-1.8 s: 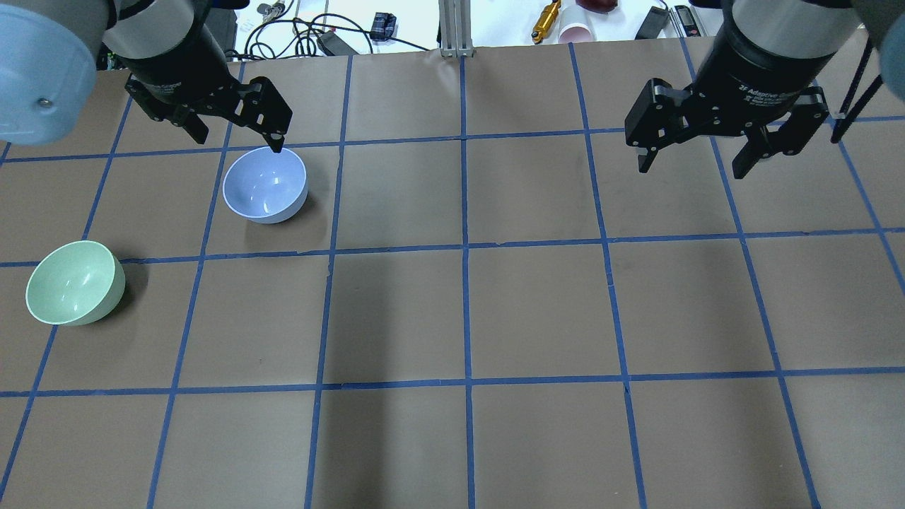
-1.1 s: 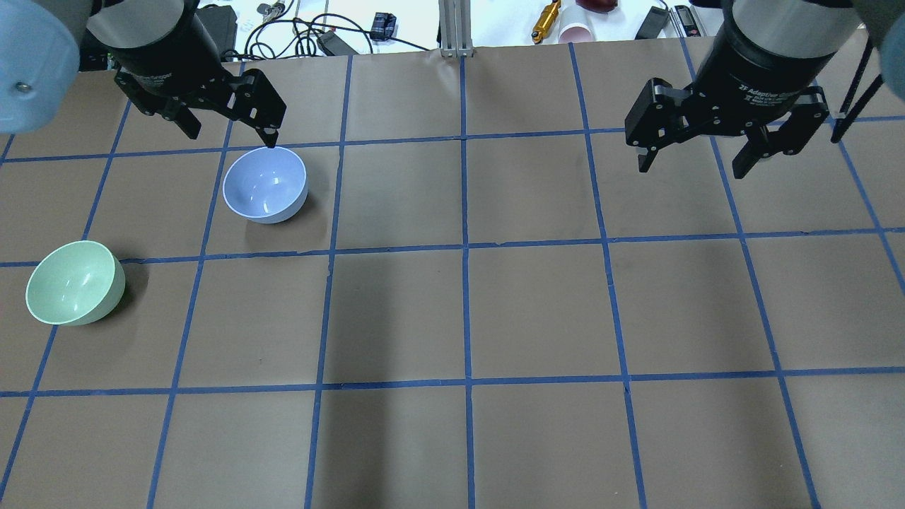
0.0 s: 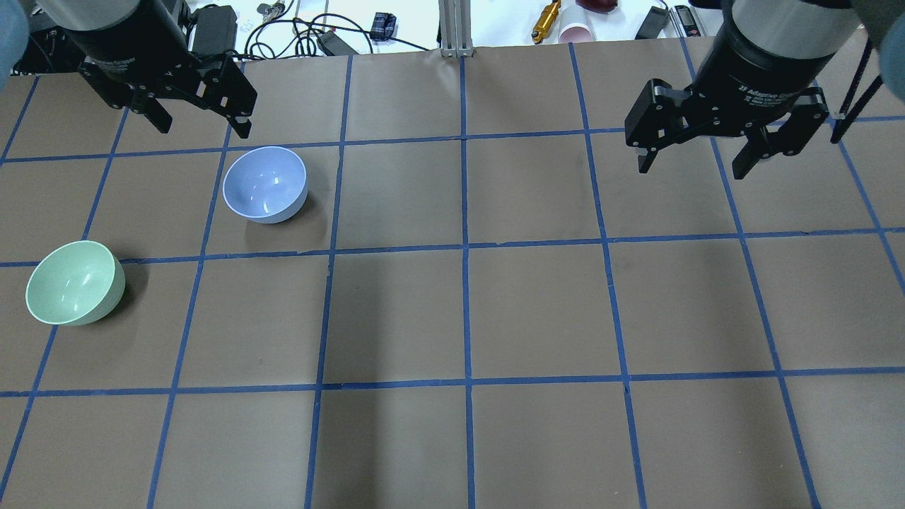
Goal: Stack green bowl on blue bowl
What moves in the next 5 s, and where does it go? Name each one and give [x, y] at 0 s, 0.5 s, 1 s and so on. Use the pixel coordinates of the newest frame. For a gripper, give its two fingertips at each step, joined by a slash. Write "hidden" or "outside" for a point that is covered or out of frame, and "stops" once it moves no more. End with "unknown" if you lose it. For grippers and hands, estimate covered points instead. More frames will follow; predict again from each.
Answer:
left gripper: [164, 131]/[243, 137] [159, 133]/[240, 137] [151, 132]/[232, 138] [93, 148]/[169, 149] [34, 163]/[107, 159] [6, 202]/[55, 195] [0, 244]/[33, 233] [0, 277]/[34, 264] [7, 300]/[49, 286] [17, 309]/[61, 295] [24, 312]/[66, 297]

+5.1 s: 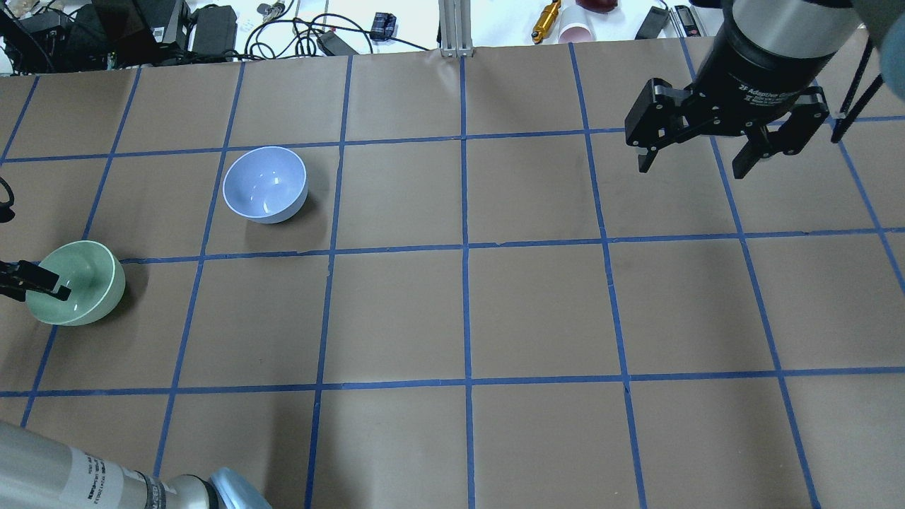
green bowl: [75, 283] [75, 283] [75, 283] [77, 290] [78, 291] [79, 292] [80, 289] [71, 261] [95, 220] [160, 183] [225, 146]
left gripper: [25, 312]/[68, 297] [32, 314]/[72, 299] [35, 314]/[73, 300] [53, 308]/[65, 301] [54, 309]/[66, 302] [55, 309]/[66, 302] [55, 309]/[66, 302] [46, 282]/[57, 275] [69, 242]/[80, 236] [131, 207]/[142, 202] [193, 172]/[204, 167]

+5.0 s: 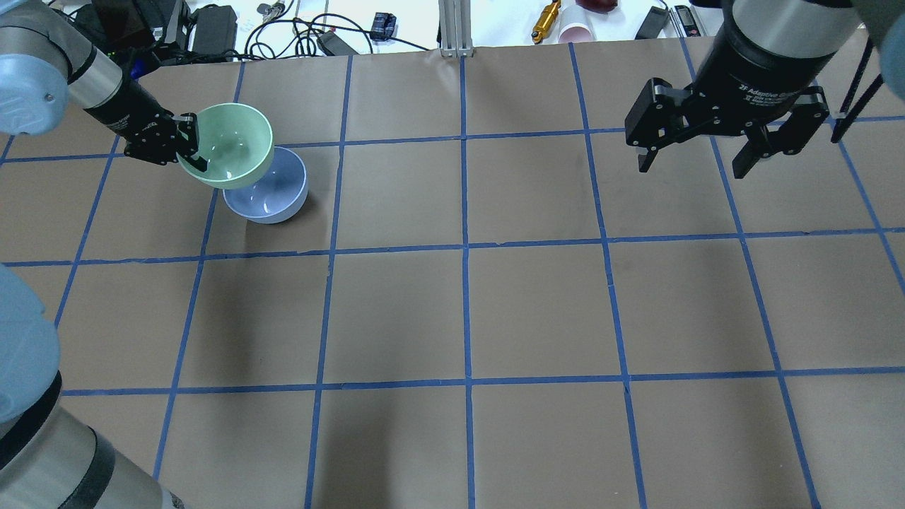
green bowl: [226, 146] [230, 150] [235, 155] [239, 159] [247, 167] [257, 175] stops
left gripper: [194, 171]/[205, 167] [198, 175]/[210, 171] [203, 179]/[214, 175] [208, 184]/[219, 179] [206, 186]/[226, 177] [203, 189]/[233, 175] [204, 181]/[246, 167] [209, 158]/[264, 152] [213, 136]/[283, 137] [203, 143]/[280, 150] [181, 144]/[261, 152]

